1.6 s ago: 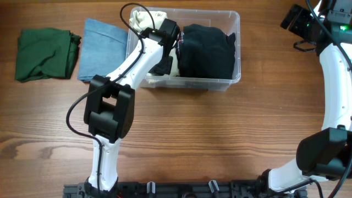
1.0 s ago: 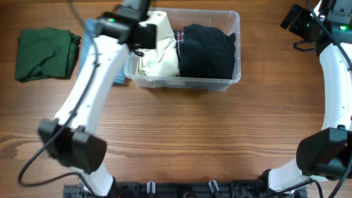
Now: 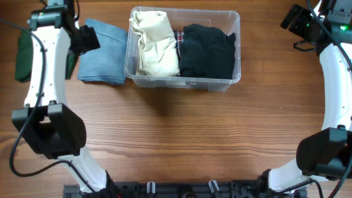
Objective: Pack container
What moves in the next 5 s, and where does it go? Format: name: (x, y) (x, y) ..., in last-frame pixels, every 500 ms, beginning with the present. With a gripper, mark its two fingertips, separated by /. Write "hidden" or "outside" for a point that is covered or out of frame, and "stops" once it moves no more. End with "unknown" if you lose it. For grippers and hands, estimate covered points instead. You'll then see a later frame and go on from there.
dark green garment: (46, 54) (46, 54) (46, 54) (46, 54) (46, 54) (46, 54) (46, 54) (45, 54) (43, 54) (45, 49) (60, 45)
robot's left gripper: (70, 53)/(93, 46) (58, 61)/(79, 53) (62, 64)/(84, 58) (54, 57)/(77, 53) (58, 61)/(81, 61) (56, 58)/(79, 60) (54, 61)/(77, 64) (48, 66)/(60, 67) (55, 67)/(55, 67) (52, 54)/(53, 54) (62, 44)/(62, 44)

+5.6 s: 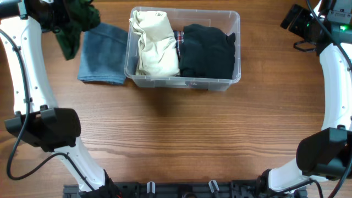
dark green garment: (74, 25) (120, 11) (148, 16) (176, 22) (193, 29) (195, 39) (187, 47) (171, 53) (164, 53) stops
robot's left gripper: (69, 18)/(69, 17) outside outside (175, 2)/(176, 2) (191, 16)/(191, 16) (191, 31)/(191, 31) (176, 39)/(177, 39) (158, 57)/(158, 57) (139, 50)/(147, 51) (148, 46)/(156, 49) (141, 40)/(150, 44)

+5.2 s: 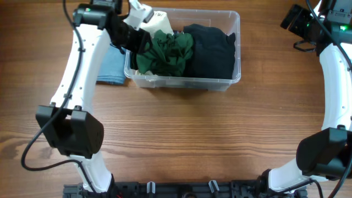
robot's left gripper: (143, 42)/(152, 46) (161, 51)/(164, 54) (156, 60)/(157, 61) (161, 63)/(161, 64) (164, 62)/(164, 62) (164, 48)/(164, 48) (145, 32)/(145, 32) (143, 31)/(143, 31) (146, 36)/(146, 36) (146, 45)/(146, 45) (146, 51)/(146, 51)

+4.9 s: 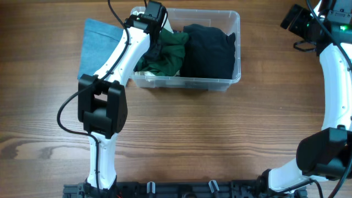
folded blue jeans: (103, 52) (103, 52) (103, 52) (103, 52) (103, 52) (103, 52) (103, 52) (103, 52) (105, 52) (110, 52) (112, 52)
robot's left gripper: (146, 51)/(146, 51) (144, 49)/(147, 50) (142, 37)/(161, 44) (103, 34)/(132, 36) (75, 46)/(99, 38) (70, 59)/(87, 50) (74, 59)/(91, 52) (79, 60)/(94, 55) (84, 59)/(97, 54) (100, 56)/(108, 54) (104, 55)/(105, 55)

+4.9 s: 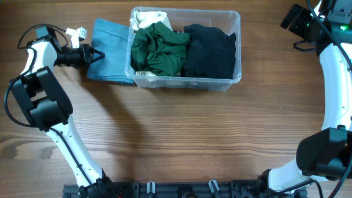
folded blue jeans: (112, 52) (112, 52) (107, 45) (101, 35) (110, 27) (140, 23) (155, 27) (162, 34) (165, 38) stops
robot's left gripper: (104, 55)/(105, 55) (103, 54)/(104, 54) (99, 43)/(99, 43) (94, 30)/(95, 29) (86, 18)/(87, 18) (130, 10)/(131, 10) (147, 14)/(148, 14) (154, 23)/(155, 23) (158, 32)/(159, 31) (152, 36)/(155, 34) (154, 31)/(160, 31)

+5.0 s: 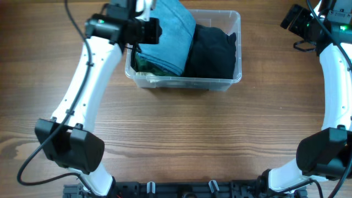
folded blue jeans: (166, 37) (166, 37) (165, 40) (164, 42) (163, 42) (162, 42) (160, 42) stops
robot's left gripper: (154, 31)/(160, 31) (156, 13)/(162, 15) (157, 30)/(160, 31) (155, 40)/(156, 41) (152, 44)/(153, 44) (152, 45)/(153, 45) (144, 45)/(153, 45) (125, 29)/(150, 30) (105, 29)/(138, 29) (84, 41)/(120, 39) (84, 41)/(120, 39)

